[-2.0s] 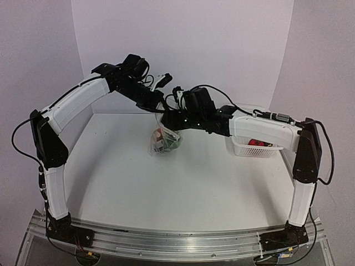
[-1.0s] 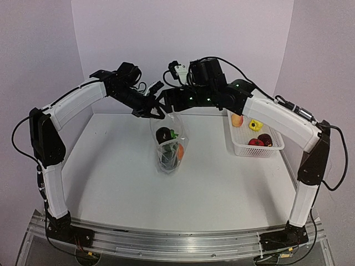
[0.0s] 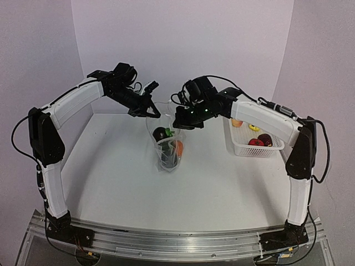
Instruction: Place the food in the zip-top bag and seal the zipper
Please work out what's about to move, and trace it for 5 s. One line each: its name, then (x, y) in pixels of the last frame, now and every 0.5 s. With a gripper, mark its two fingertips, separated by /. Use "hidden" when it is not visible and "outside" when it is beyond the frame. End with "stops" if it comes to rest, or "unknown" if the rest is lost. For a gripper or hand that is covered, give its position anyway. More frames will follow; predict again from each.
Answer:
clear zip-top bag: (166, 136) (171, 126) (164, 126) (162, 128) (166, 129) (166, 130) stops
red tomato: (256, 144) (256, 144) (256, 144) (256, 144) (256, 144) (256, 143) (256, 142) (254, 120) (205, 93) (171, 113) (168, 118)
dark purple eggplant: (161, 137) (175, 148) (157, 146) (153, 148) (162, 152) (164, 152) (164, 152) (164, 152) (163, 152) stops
green vegetable: (168, 151) (172, 141) (161, 145) (160, 149) (166, 151) stops
orange fruit: (179, 148) (185, 139) (166, 135) (162, 135) (170, 138) stops
robot's left gripper: (160, 116)/(160, 116) (155, 107)/(155, 107) (155, 106)/(155, 106) (161, 108)/(161, 108) (162, 110)/(162, 110) stops
robot's right gripper: (174, 126)/(175, 126) (176, 103)/(176, 103) (187, 97)/(202, 103) (243, 105)/(262, 111) (248, 137)/(266, 138) (246, 141)/(262, 143) (248, 145)/(261, 146) (248, 120)/(261, 123) (182, 82)/(190, 85) (160, 113)/(170, 115) (166, 117)/(181, 116)

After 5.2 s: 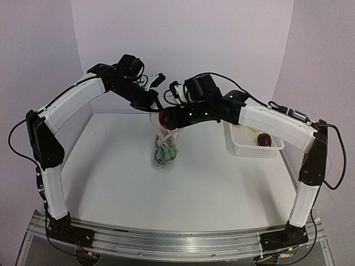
red tomato: (169, 119) (174, 138) (168, 140) (165, 140) (165, 140) (165, 140) (165, 140) (165, 141) (167, 142) (173, 142) (172, 144)
dark red apple: (265, 140) (265, 140) (265, 140) (265, 140) (264, 140) (263, 139) (247, 117) (188, 83) (161, 122) (169, 123) (168, 125)
green vegetable: (169, 153) (170, 155) (165, 153) (163, 152) (162, 153) (162, 153) (162, 153) (160, 152) (161, 152) (167, 153) (168, 155)
orange fruit: (169, 139) (170, 136) (168, 132) (167, 131) (167, 132) (167, 132) (167, 132) (165, 131) hidden hidden hidden
robot's right gripper: (162, 121)/(178, 117) (158, 112)/(178, 103) (224, 79)/(244, 83) (252, 126)/(269, 130) (254, 137)/(270, 139) (256, 139)/(267, 139) (244, 105)/(256, 107) (171, 83)/(179, 86) (154, 120)/(166, 123) (157, 122)/(173, 122) (158, 117)/(179, 113)

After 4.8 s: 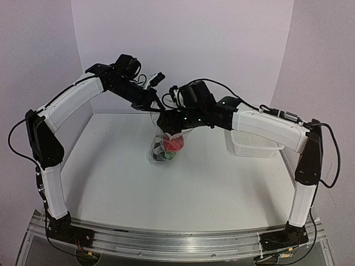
clear zip-top bag: (168, 132) (167, 135) (165, 134) (167, 130) (172, 118) (168, 135) stops
red tomato: (174, 142) (170, 147) (168, 147) (170, 142) (175, 130) (174, 143) (176, 144) stops
dark red apple: (169, 123) (166, 129) (164, 128) (166, 125) (171, 116) (168, 134) stops
dark purple eggplant: (158, 151) (156, 156) (155, 156) (160, 154) (178, 148) (165, 164) stops
green vegetable: (169, 153) (166, 158) (164, 157) (167, 154) (176, 144) (171, 158) (173, 158) stops
orange fruit: hidden hidden hidden hidden (189, 127) (180, 144) hidden hidden hidden hidden hidden
robot's left gripper: (164, 110)/(164, 110) (160, 113)/(160, 113) (159, 113)/(159, 113) (155, 105)/(155, 105) (152, 96)/(152, 96) (155, 109)/(155, 109) (158, 111)/(158, 111) stops
robot's right gripper: (158, 123)/(178, 120) (161, 102)/(183, 98) (176, 120)/(191, 121) (182, 111)/(182, 111) (186, 102)/(186, 102) (184, 110)/(197, 115) (233, 71)/(249, 81) (252, 117)/(265, 124) (250, 117)/(263, 123) (251, 121)/(262, 127) (251, 114)/(260, 118)

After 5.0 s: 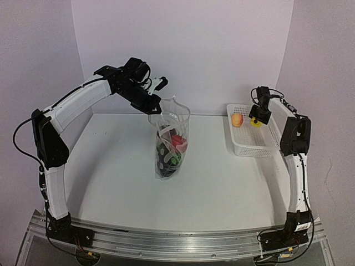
yellow bell pepper: (256, 120) (201, 62) (169, 110) (169, 121) (177, 137) stops
peach: (237, 120) (237, 120) (237, 120) (237, 120) (237, 120) (237, 120) (237, 120) (237, 120) (239, 121) (240, 119) (223, 100)
robot's right gripper: (251, 117)/(260, 121) (200, 57)/(209, 64) (161, 108)/(172, 115) (160, 119)/(176, 118) (158, 111)/(179, 105) (212, 61)/(234, 65) (237, 102)/(252, 112) (234, 108)/(245, 119) (233, 117)/(243, 126) (234, 120)/(244, 126) (213, 81)/(226, 84)

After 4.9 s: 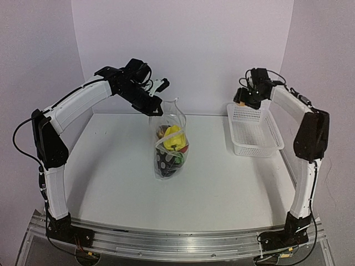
clear zip-top bag: (169, 139) (169, 139) (170, 140) (169, 140) (168, 141) (167, 141) (167, 141) (170, 140) (173, 136) (181, 141) (174, 145)
red tomato: (180, 146) (180, 146) hidden hidden hidden hidden hidden hidden hidden (198, 144) hidden
dark red apple: (166, 135) (166, 135) (164, 136) (161, 137) (159, 137) (159, 137) (159, 137) (159, 136) hidden hidden (155, 154)
yellow bell pepper: (174, 138) (174, 138) (176, 139) (178, 141) (175, 142) (174, 142) (174, 142) (177, 142) (179, 145) (188, 151) (181, 160)
peach: (243, 100) (167, 100) (172, 116) (173, 123) (170, 125) (168, 125) (168, 125) (173, 129) (169, 131) (168, 138) (165, 141)
dark purple eggplant: (165, 162) (165, 162) (165, 162) (163, 163) (162, 163) (162, 163) (162, 163) (162, 163) (175, 167) (199, 172) (182, 176)
green vegetable: (179, 159) (179, 159) (180, 159) (180, 158) (178, 158) (177, 158) (177, 158) (178, 158) (182, 160) (200, 165) (191, 172)
robot's left gripper: (161, 114)/(161, 114) (161, 114)/(161, 114) (162, 114)/(162, 114) (165, 115)/(165, 115) (162, 116)/(162, 116) (161, 116)/(161, 116) (161, 116)/(161, 116) (160, 116)/(164, 117) (154, 100)/(160, 108) (135, 80)/(138, 93) (160, 106)/(153, 128)
robot's right gripper: (233, 100)/(244, 104) (160, 103)/(170, 102) (167, 122)/(181, 121) (164, 128)/(183, 122) (157, 122)/(178, 115) (175, 112)/(197, 113) (181, 123)/(189, 123) (186, 123)/(186, 123) (187, 118)/(187, 118) (188, 111)/(188, 111) (181, 115)/(181, 115)

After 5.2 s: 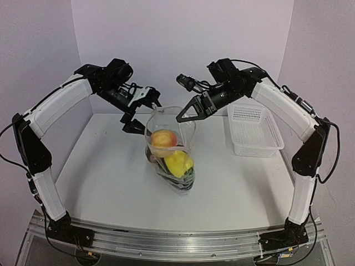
clear zip-top bag: (171, 147) (171, 144) (173, 148) (173, 147) (173, 152) (174, 154) (171, 155) (168, 153) (169, 152) (164, 151) (160, 148)
red tomato: hidden (177, 147) (179, 152) (179, 151) (178, 155) (179, 157) (177, 159) (174, 156) (175, 155) (170, 156) hidden
dark red apple: (155, 154) hidden hidden (157, 154) (156, 158) (157, 158) (152, 161) (148, 160) (148, 159) (140, 156) (136, 154)
yellow bell pepper: (179, 163) (177, 162) (175, 167) (173, 168) (174, 172) (174, 175) (172, 180) (171, 177) (170, 177) (165, 171) (163, 166)
peach: (164, 142) (163, 144) (160, 147) (163, 148) (163, 153) (165, 154) (160, 158) (158, 156) (159, 154) (157, 152) (157, 149)
dark purple eggplant: (175, 178) (178, 170) (181, 176) (180, 174) (178, 179) (179, 179) (174, 181) (162, 174) (162, 173) (149, 169) (146, 165)
green vegetable: (187, 175) (188, 172) (190, 176) (190, 172) (188, 177) (190, 178) (188, 181) (186, 177) (187, 177) (176, 170) (172, 165)
robot's left gripper: (164, 112)/(153, 135) (158, 116)/(150, 130) (157, 116)/(154, 123) (159, 118)/(159, 118) (150, 124)/(150, 124) (147, 114)/(146, 121) (156, 119)/(148, 137) (159, 129)/(151, 143) (155, 135)/(155, 135) (153, 133)/(153, 133) (151, 131)/(151, 131)
robot's right gripper: (178, 120)/(178, 120) (177, 120)/(177, 120) (176, 120)/(176, 120) (176, 119)/(176, 119) (179, 121)/(179, 121) (178, 128)/(178, 128) (172, 127)/(172, 127) (170, 123)/(170, 123) (170, 121)/(170, 121) (173, 129)/(178, 124) (158, 136)/(162, 108)

